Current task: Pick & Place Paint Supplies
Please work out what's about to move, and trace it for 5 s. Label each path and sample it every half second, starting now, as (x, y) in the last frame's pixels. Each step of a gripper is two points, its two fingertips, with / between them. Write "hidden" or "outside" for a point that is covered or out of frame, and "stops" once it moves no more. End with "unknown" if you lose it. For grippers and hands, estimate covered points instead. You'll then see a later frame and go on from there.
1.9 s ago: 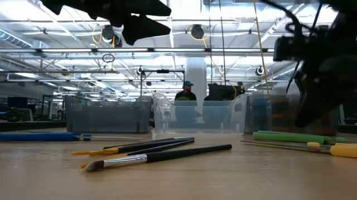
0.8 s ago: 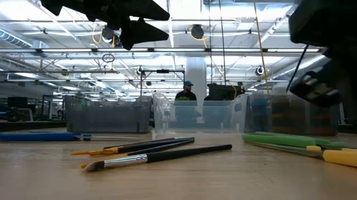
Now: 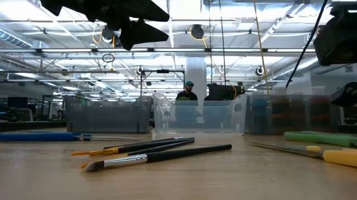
green-handled scissors: (325, 139) (325, 138) (321, 138) (305, 139) (301, 139) (300, 140) (296, 140) stops
robot's left gripper: (169, 37)/(169, 18) (169, 37)/(169, 18) (169, 37)/(169, 17) (169, 37)/(169, 17) (168, 38)/(169, 19) (168, 39)/(169, 21) (167, 40)/(168, 22) (167, 41)/(168, 22) (169, 49)/(171, 31) (178, 54)/(181, 37) (178, 53)/(181, 36)
robot's right gripper: outside (339, 116)/(339, 116) (319, 136)/(319, 136) (280, 123)/(280, 123) (344, 114)/(344, 114) outside outside outside outside outside outside

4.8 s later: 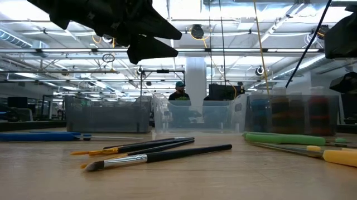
green-handled scissors: (295, 139) (294, 142) (293, 144) (291, 144) (290, 144) (289, 143) (288, 143) (287, 143) (286, 143) (286, 143) (283, 144)
large black brush with silver ferrule: (158, 157) (142, 159) (129, 161) (130, 161) (130, 161) (130, 161) (134, 166) (138, 173) (149, 179) (167, 184) (166, 184)
thin black brush with orange bristles: (139, 152) (139, 152) (139, 152) (139, 152) (139, 152) (141, 152) (149, 154) (159, 157) (167, 159) (168, 159) (170, 160)
robot's left gripper: (178, 53)/(181, 36) (179, 52)/(181, 35) (179, 51)/(181, 32) (196, 42)/(191, 20) (218, 105)/(215, 124) (220, 115)/(212, 144) (230, 111)/(229, 138) (229, 120)/(243, 122) (235, 115)/(253, 112) (237, 106)/(252, 103) (251, 121)/(267, 118)

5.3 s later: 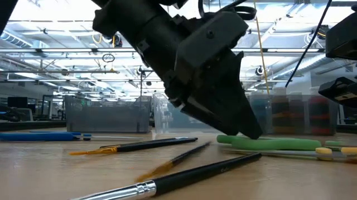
green-handled scissors: (279, 144) (280, 144) (286, 143) (289, 144) (291, 146) (293, 148) (294, 148) (294, 148) (289, 148) (285, 148) (284, 148)
yellow-handled scissors: (321, 154) (317, 153) (316, 153) (320, 155) (323, 158) (327, 161) (329, 161) stops
large black brush with silver ferrule: (166, 184) (166, 184) (166, 184) (166, 184) (171, 184) (182, 183) (186, 183) stops
robot's left gripper: (235, 134)/(257, 135) (242, 145)/(258, 146) (243, 154)/(247, 155) (243, 166)/(243, 166) (248, 155)/(256, 156) (255, 137)/(265, 133) (272, 121)/(284, 112) (254, 122)/(279, 109) (240, 115)/(269, 111) (245, 120)/(271, 119) (245, 129)/(272, 130)

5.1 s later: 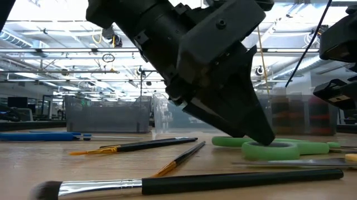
green-handled scissors: (284, 148) (281, 147) (288, 149) (293, 148) (290, 146) (283, 144) stops
robot's left gripper: (242, 132)/(268, 134) (239, 144)/(263, 145) (247, 158)/(251, 158) (247, 156)/(247, 156) (261, 140)/(262, 140) (244, 149)/(245, 149) (243, 150)/(244, 150) stops
robot's right gripper: outside outside outside outside outside outside outside (350, 139)/(346, 152) outside outside/(345, 151) outside/(349, 178)

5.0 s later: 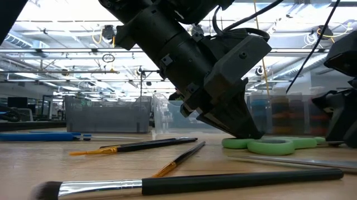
green-handled scissors: (282, 145) (285, 144) (289, 134) (282, 75) (247, 16) (202, 40) (196, 68) (189, 96) (191, 96) (189, 93) (188, 98)
robot's left gripper: (242, 151)/(243, 151) (247, 155)/(248, 155) (262, 89)/(267, 87) outside (143, 26)/(153, 21) (143, 34)/(154, 16) (146, 31)/(155, 12) stops
robot's right gripper: outside/(349, 178) outside/(354, 179) (345, 154)/(339, 152) (329, 92)/(322, 92) (262, 23)/(259, 23) (220, 59)/(219, 59) (215, 84)/(215, 85) (209, 95)/(209, 96) (209, 96)/(209, 97) (207, 94)/(208, 94) (204, 105)/(205, 106)

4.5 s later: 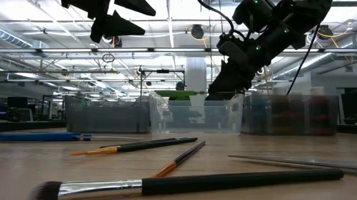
green-handled scissors: (189, 93) (188, 98) (187, 107) (186, 124) stops
yellow-handled scissors: (332, 164) (332, 164) (332, 164) (332, 164) (332, 164) (332, 164) (332, 164) (328, 164) (307, 164) (298, 165) (287, 159)
large black brush with silver ferrule: (186, 183) (186, 183) (186, 183) (186, 183) (186, 183) (186, 183) (186, 183) (188, 184) (209, 189) (229, 194) hidden
robot's left gripper: (146, 31)/(156, 12) (146, 32)/(156, 13) (145, 33)/(155, 14) (145, 33)/(155, 15) (144, 35)/(154, 17) (144, 35)/(154, 17) (144, 39)/(153, 20) (144, 40)/(153, 21) (144, 40)/(153, 21) (154, 55)/(157, 29) (164, 72)/(170, 49)
robot's right gripper: (207, 94)/(208, 94) (204, 105)/(205, 106) (203, 104)/(205, 105) (202, 82)/(203, 84) outside outside outside outside outside (323, 160)/(312, 157) (286, 153)/(282, 150)

